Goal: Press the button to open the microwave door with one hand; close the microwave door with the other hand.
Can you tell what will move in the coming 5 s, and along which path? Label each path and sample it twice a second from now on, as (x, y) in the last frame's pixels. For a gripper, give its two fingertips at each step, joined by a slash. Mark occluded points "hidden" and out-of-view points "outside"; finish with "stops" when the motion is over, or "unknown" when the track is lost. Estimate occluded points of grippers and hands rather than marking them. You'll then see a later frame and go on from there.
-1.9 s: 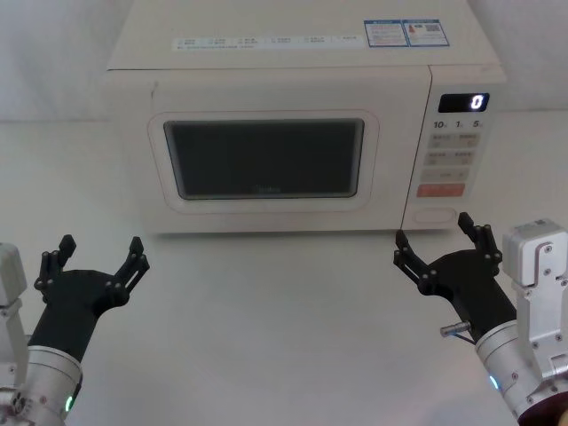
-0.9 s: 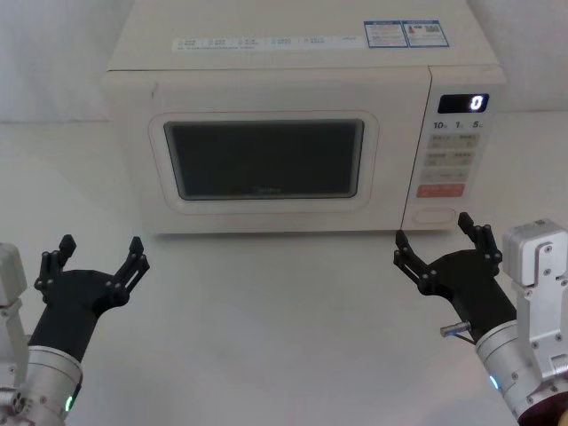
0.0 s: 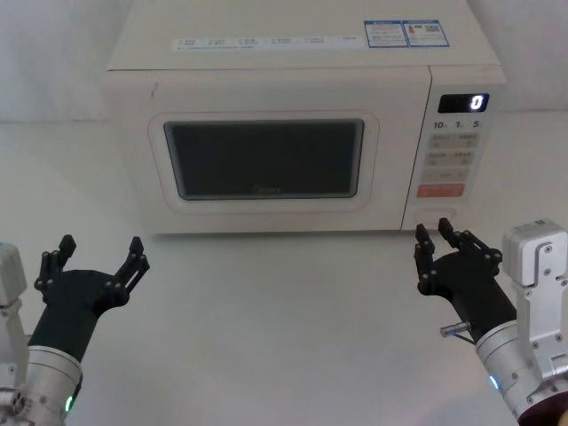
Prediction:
right gripper: (420, 226)/(443, 221) (431, 227)/(438, 225) (432, 221)/(439, 219) (454, 223)/(461, 221) (463, 231)/(470, 229) (450, 233)/(456, 231) (438, 231)/(445, 229) (438, 220)/(444, 218) (438, 217)/(445, 216) stops

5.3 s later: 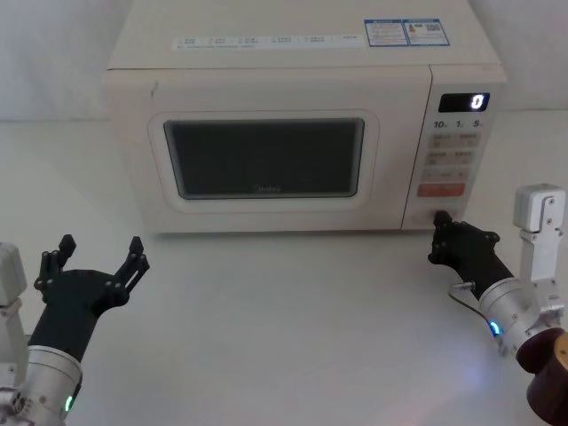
white microwave door: (268, 149) (267, 149) (267, 148) (266, 147) (240, 202) (200, 251) (154, 257) (147, 257) stops
right gripper: (438, 214)/(445, 212) (436, 212)/(443, 210) (434, 210)/(441, 209) (431, 208)/(438, 207) (430, 209)/(438, 208) (430, 210)/(438, 209) (436, 212)/(443, 211) (440, 221)/(447, 219) (464, 208)/(471, 206) (493, 190)/(501, 188) (506, 185)/(514, 184)

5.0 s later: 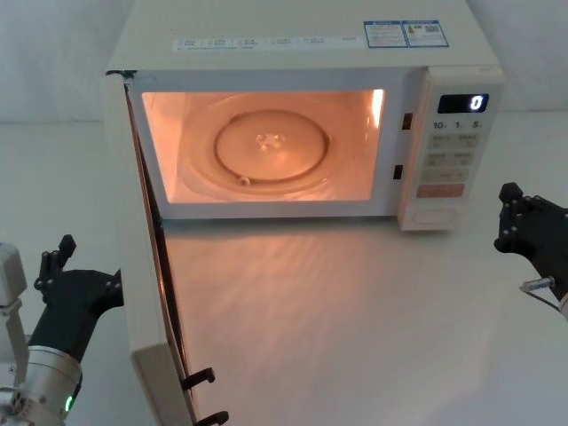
left gripper: (69, 238)/(136, 240) (69, 238)/(136, 240) (69, 238)/(136, 240) (69, 238)/(136, 240) (69, 238)/(136, 240) (69, 238)/(136, 240) (69, 238)/(136, 240) (69, 238)/(136, 240) (69, 238)/(136, 240) (73, 237)/(132, 239) (87, 237)/(116, 239)
right gripper: (506, 185)/(514, 184) (522, 187)/(530, 185) (518, 187)/(535, 183) (507, 188)/(541, 181) (493, 190)/(549, 180) (486, 192)/(549, 180) stops

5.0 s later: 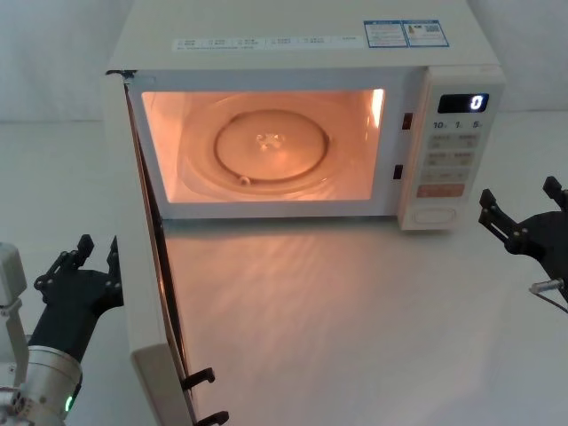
white microwave door: (147, 257) (147, 257) (147, 257) (147, 257) (170, 250) (207, 238) (244, 226) (252, 217) (260, 207) (266, 193) (269, 179)
left gripper: (87, 237)/(116, 239) (98, 241)/(104, 241) (90, 233)/(97, 233) (62, 219)/(69, 220) (75, 213)/(82, 216) (121, 212)/(128, 220) (168, 212)/(175, 225) (240, 209)/(246, 222) (313, 205)/(318, 219) (356, 183)/(361, 196) (387, 160)/(391, 172)

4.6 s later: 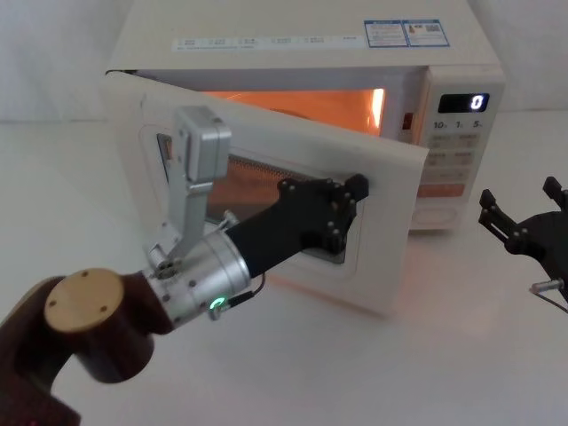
white microwave door: (267, 190) (269, 177) (270, 167) (269, 160) (269, 154) (268, 152) stops
left gripper: (361, 177)/(366, 189) (393, 156)/(398, 168) (398, 132)/(402, 141) (390, 108)/(395, 115) (384, 89)/(390, 95) (388, 90)/(394, 96) (392, 91)/(398, 97) (389, 115)/(395, 121) (304, 152)/(311, 157) (192, 167)/(199, 169) (96, 182)/(103, 183)

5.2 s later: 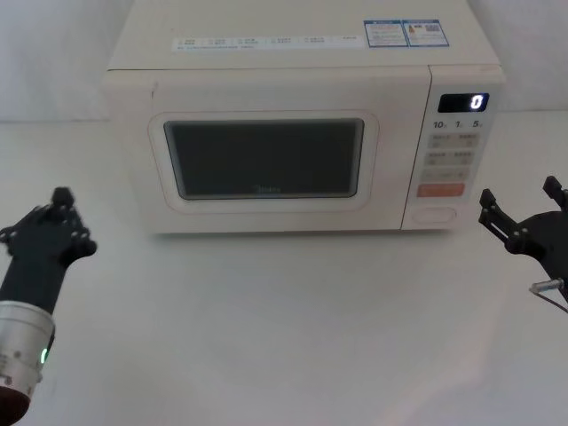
left gripper: (59, 189)/(67, 190) (76, 214)/(83, 214) (80, 221)/(87, 221) (78, 221)/(91, 220) (68, 219)/(103, 217) (61, 219)/(112, 216) (57, 220)/(116, 216) stops

